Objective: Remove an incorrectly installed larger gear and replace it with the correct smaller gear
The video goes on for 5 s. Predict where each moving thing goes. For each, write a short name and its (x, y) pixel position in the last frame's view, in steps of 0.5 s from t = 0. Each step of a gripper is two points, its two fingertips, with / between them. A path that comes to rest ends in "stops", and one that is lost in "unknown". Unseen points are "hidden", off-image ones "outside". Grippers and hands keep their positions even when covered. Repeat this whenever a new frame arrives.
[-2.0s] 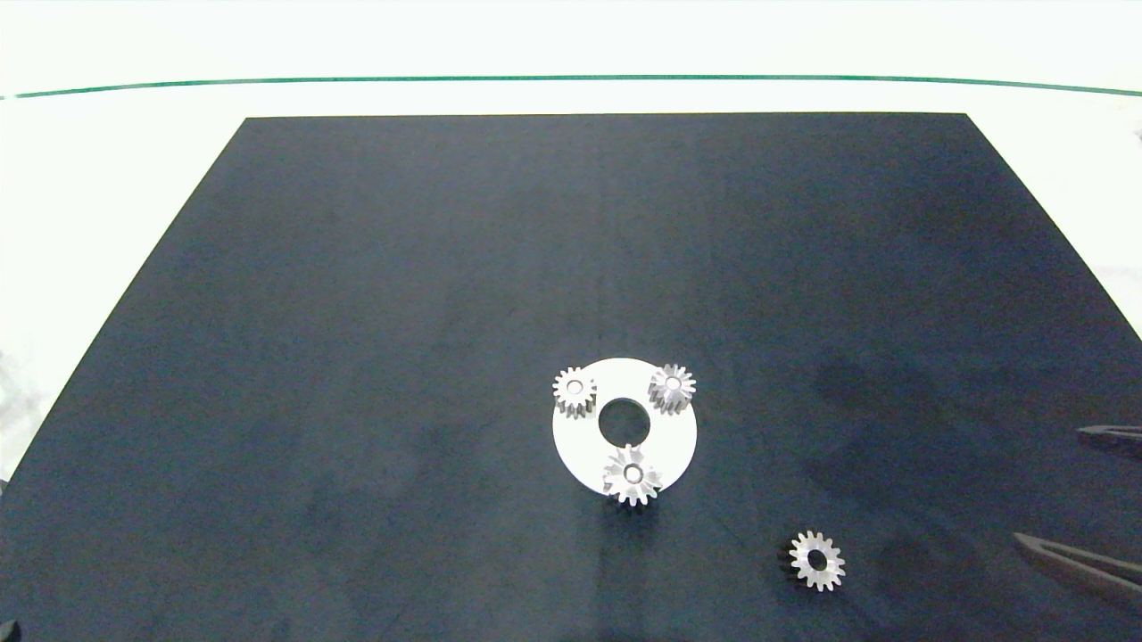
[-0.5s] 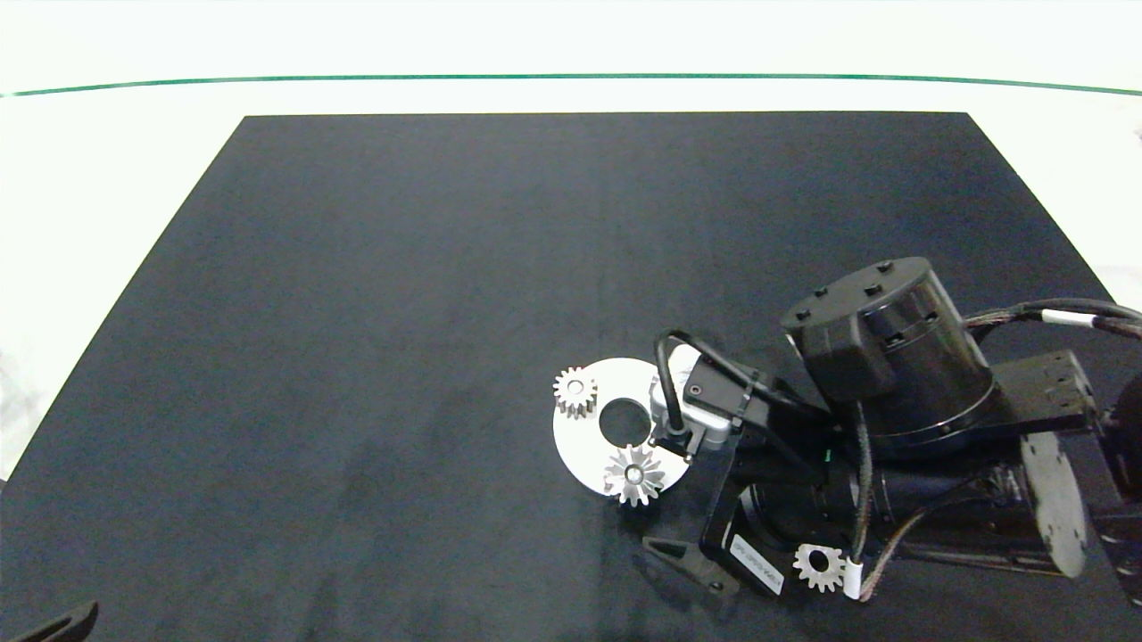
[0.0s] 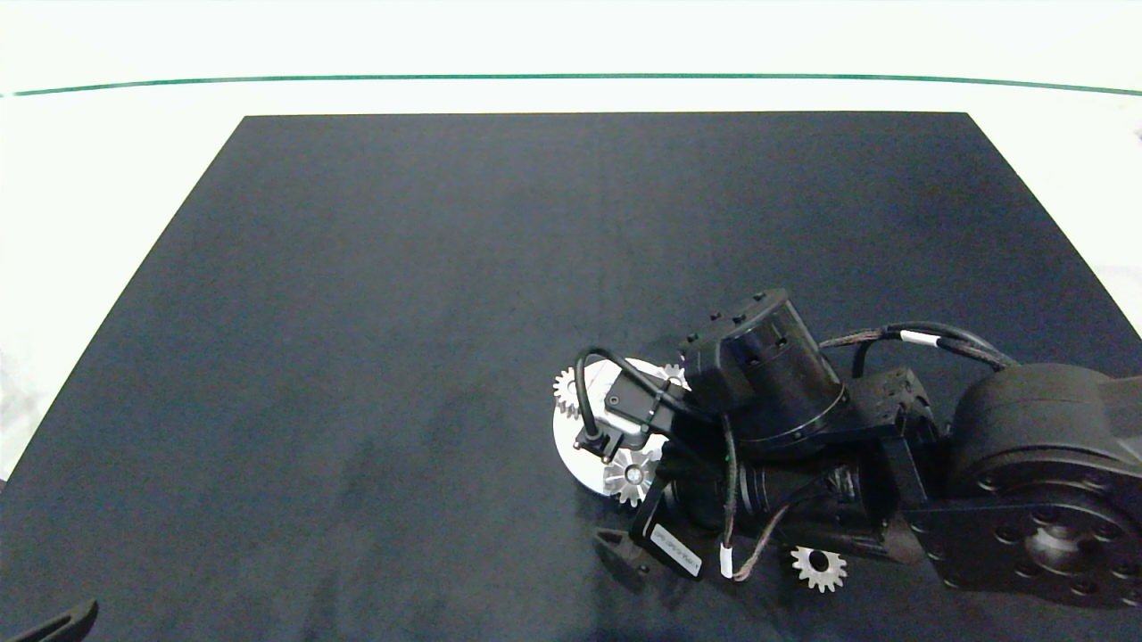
larger silver gear: (632, 474) (632, 474) (632, 474) (632, 474) (632, 474) (632, 474) (638, 468) (650, 448) (707, 414) (828, 401) (879, 382)
robot's right gripper: (596, 525)/(650, 424) (590, 518)/(637, 431) (596, 507)/(635, 435) (599, 495)/(630, 440) (600, 486)/(623, 446) (604, 481)/(620, 454) (610, 481)/(625, 453) (619, 461)/(634, 433) (680, 413)/(697, 387) (805, 401)/(825, 381) (855, 375)/(878, 361)

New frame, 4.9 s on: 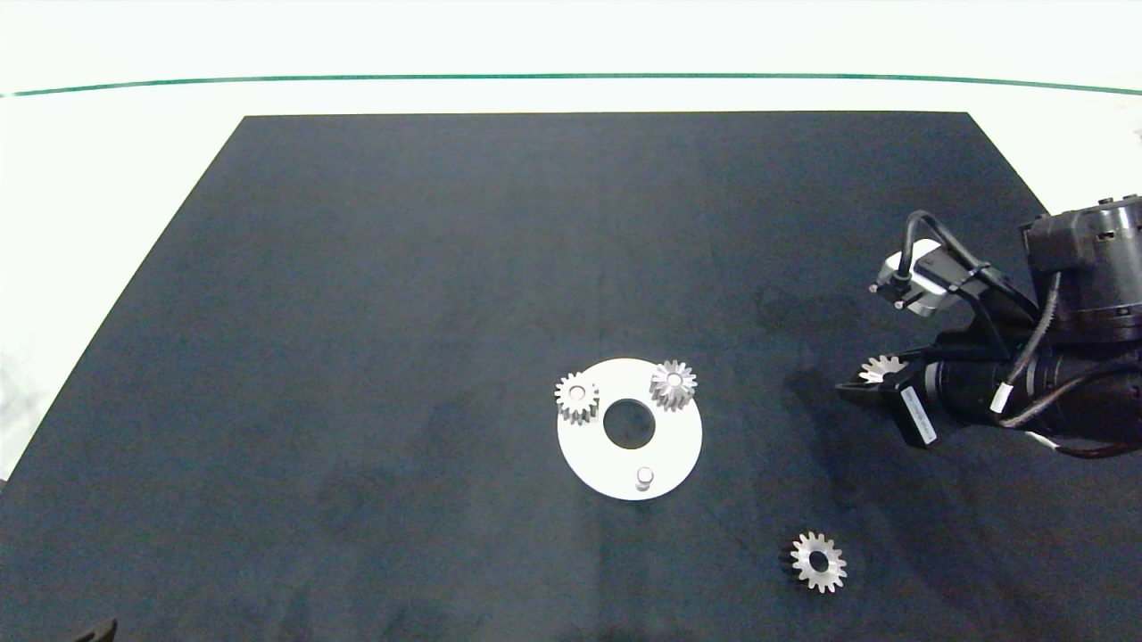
larger silver gear: (880, 378) (878, 407) (879, 415) stops
robot's right gripper: (853, 375)/(875, 360) (855, 401)/(877, 388) (827, 423)/(903, 379) (863, 514)/(924, 424) (877, 587)/(924, 470) (807, 582)/(850, 466) (783, 602)/(824, 487) (783, 601)/(818, 502) (775, 585)/(806, 509) (779, 580)/(803, 520) (787, 570)/(805, 527)

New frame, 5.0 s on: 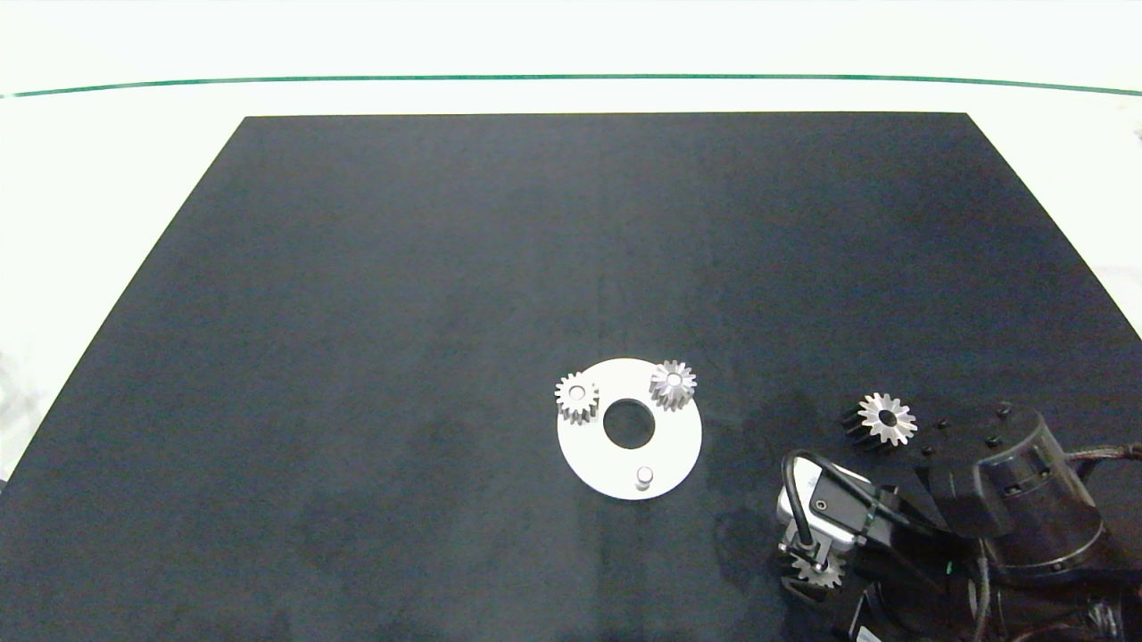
smaller silver gear: (814, 560) (815, 558) (796, 518) (758, 464) (703, 467) (663, 472) (649, 469) (644, 472) (633, 469) (623, 465) (613, 461)
robot's right gripper: (787, 570)/(805, 527) (794, 563)/(805, 536) (778, 523)/(791, 497) (741, 468)/(756, 445) (684, 473)/(700, 448) (644, 476)/(660, 452) (629, 474)/(645, 450) (625, 480)/(641, 456) (612, 471)/(628, 447) (598, 474)/(614, 450) (593, 464)/(610, 440)

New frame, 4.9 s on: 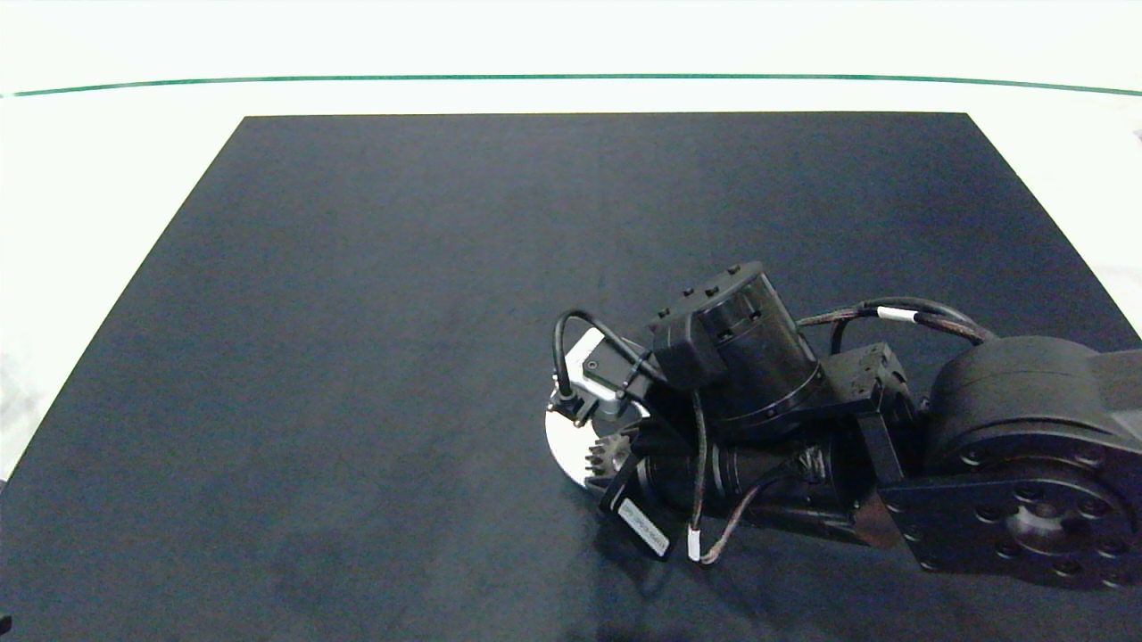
robot's right gripper: (594, 467)/(611, 443) (590, 463)/(607, 440) (585, 462)/(602, 439) (586, 469)/(603, 445) (592, 464)/(608, 440) (590, 469)/(606, 445) (590, 472)/(606, 448) (564, 510)/(628, 418) (564, 507)/(629, 414) (584, 464)/(658, 370) (774, 358)/(878, 284)

